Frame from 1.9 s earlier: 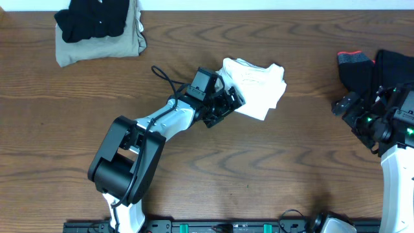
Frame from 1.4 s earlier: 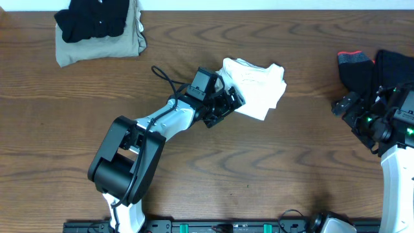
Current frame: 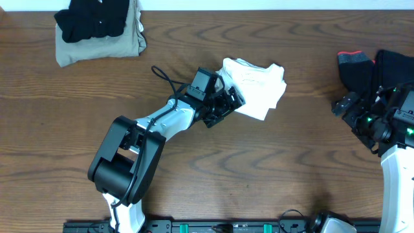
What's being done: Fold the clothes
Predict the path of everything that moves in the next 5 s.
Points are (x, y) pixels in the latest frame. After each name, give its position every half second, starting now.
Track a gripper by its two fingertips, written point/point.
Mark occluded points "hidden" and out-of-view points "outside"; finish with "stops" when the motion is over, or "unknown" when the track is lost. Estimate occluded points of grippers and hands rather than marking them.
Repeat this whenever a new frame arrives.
folded white garment: (251, 88) (251, 88) (251, 88) (251, 88) (251, 88) (251, 88) (251, 88) (251, 88) (244, 82) (237, 77) (208, 73)
robot's left gripper: (223, 116)/(244, 102) (223, 116)/(244, 102) (224, 115)/(244, 101) (225, 115)/(246, 100) (226, 119)/(247, 106) (202, 98)/(226, 84) (219, 117)/(239, 97) (233, 117)/(248, 94) (244, 108)/(251, 94) (238, 98)/(238, 97) (188, 93)/(188, 92)

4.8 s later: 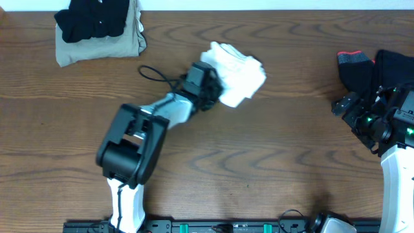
folded white garment: (233, 73) (183, 79) (183, 79) (191, 70) (193, 68) (176, 55) (148, 35) (120, 16) (104, 9) (96, 12) (89, 15)
robot's left gripper: (214, 90)/(215, 90) (156, 112)/(170, 90) (160, 104)/(175, 82) (175, 90)/(187, 68) (180, 82)/(181, 81) (172, 77)/(173, 77) (153, 46)/(154, 45) outside outside (85, 41)/(96, 19) (66, 18)/outside

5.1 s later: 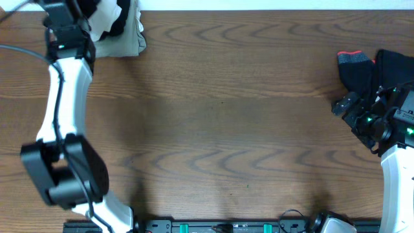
folded white garment: (87, 16) (85, 17) (81, 21) (81, 19) (81, 19) (82, 20) stops
robot's left gripper: (55, 6)/outside (58, 4)/outside (72, 18)/(100, 6) (63, 7)/outside outside (62, 11)/(92, 1) outside (31, 6)/outside (37, 8)/outside outside (75, 6)/outside

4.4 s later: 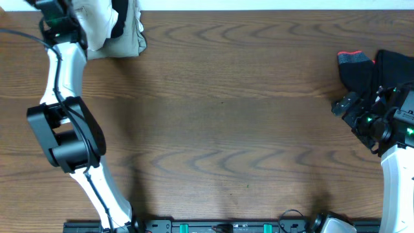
robot's left gripper: outside (75, 3)/outside outside outside (42, 65)/(94, 55) (87, 131)/(133, 135) (114, 173)/(149, 165) (115, 180)/(151, 174) (122, 137)/(159, 145) (133, 121)/(168, 136) (124, 120)/(160, 130)

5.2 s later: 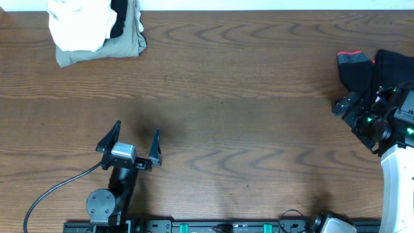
robot's left gripper: (121, 121)/(157, 129) (117, 124)/(153, 129) (117, 129)/(152, 132) stops
robot's right gripper: (335, 103)/(356, 125) (335, 103)/(356, 125) (335, 103)/(356, 125) (334, 102)/(356, 125) (327, 104)/(350, 126) (330, 108)/(355, 129) (316, 130)/(347, 140) (302, 132)/(335, 132) (298, 129)/(332, 125) stops

